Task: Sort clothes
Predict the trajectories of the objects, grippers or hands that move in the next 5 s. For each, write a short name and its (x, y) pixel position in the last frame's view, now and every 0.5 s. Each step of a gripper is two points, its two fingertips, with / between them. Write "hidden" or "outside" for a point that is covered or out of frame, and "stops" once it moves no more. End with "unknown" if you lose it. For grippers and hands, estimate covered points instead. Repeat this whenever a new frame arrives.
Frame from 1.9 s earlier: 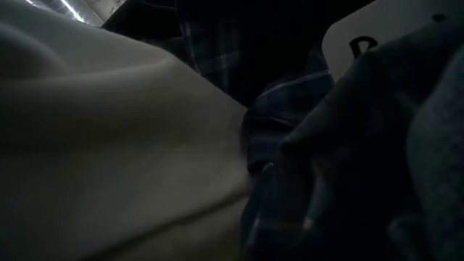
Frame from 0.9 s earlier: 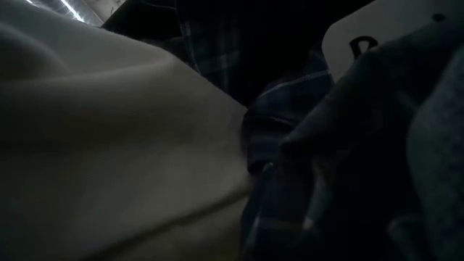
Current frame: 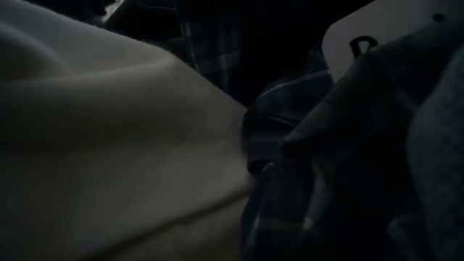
dark garment: (145, 25) (143, 25) (140, 25) (138, 25) (141, 24) (148, 22) (136, 19) hidden hidden hidden hidden
gripper: outside outside outside outside outside outside outside (120, 38)/(164, 49) (83, 47)/(116, 57) (84, 49)/(117, 58) (94, 45)/(129, 55)

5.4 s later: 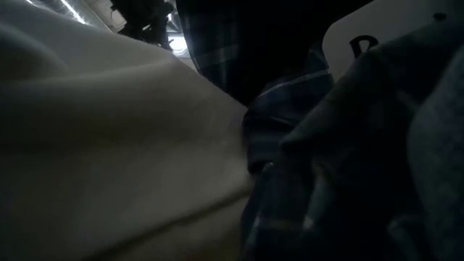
blue garment: hidden hidden hidden hidden hidden hidden hidden hidden (40, 11) hidden (148, 26)
gripper: (123, 38)/(168, 51) (139, 44)/(174, 49) (127, 46)/(156, 51) outside outside outside outside outside outside outside outside

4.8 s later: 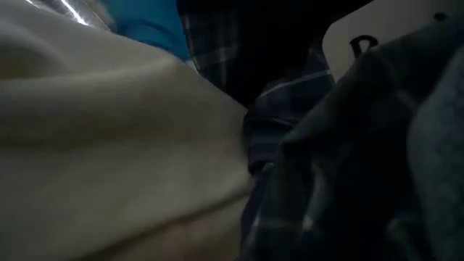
blue garment: (149, 28) (147, 24) (155, 36) (163, 51) hidden hidden hidden hidden hidden hidden hidden
gripper: outside outside (145, 29)/(158, 29) (148, 42)/(169, 45) (149, 55)/(177, 59) (149, 58)/(178, 62) (139, 39)/(173, 51) (130, 18)/(169, 24) (100, 12)/(135, 16) (95, 27)/(126, 30) (112, 44)/(143, 42)

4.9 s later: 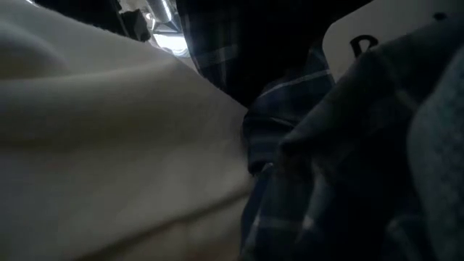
olive green garment: hidden hidden (138, 22) (144, 25) (154, 29) hidden hidden hidden hidden hidden hidden
white and teal garment: hidden hidden hidden hidden hidden (157, 32) (152, 28) (146, 26) (144, 25) stops

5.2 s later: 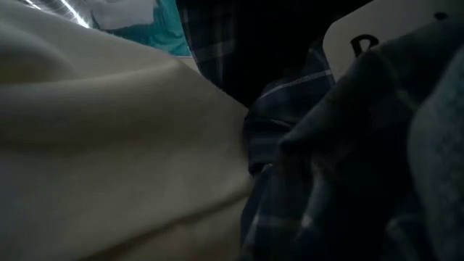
white and teal garment: (142, 23) (142, 25) (144, 30) (145, 44) (146, 52) (135, 39) (132, 36) hidden hidden hidden hidden
gripper: outside outside outside outside (112, 57)/(134, 59) (115, 32)/(149, 22) (138, 22)/(174, 40) (117, 35)/(153, 43) (114, 39)/(149, 43) (119, 28)/(157, 34) outside

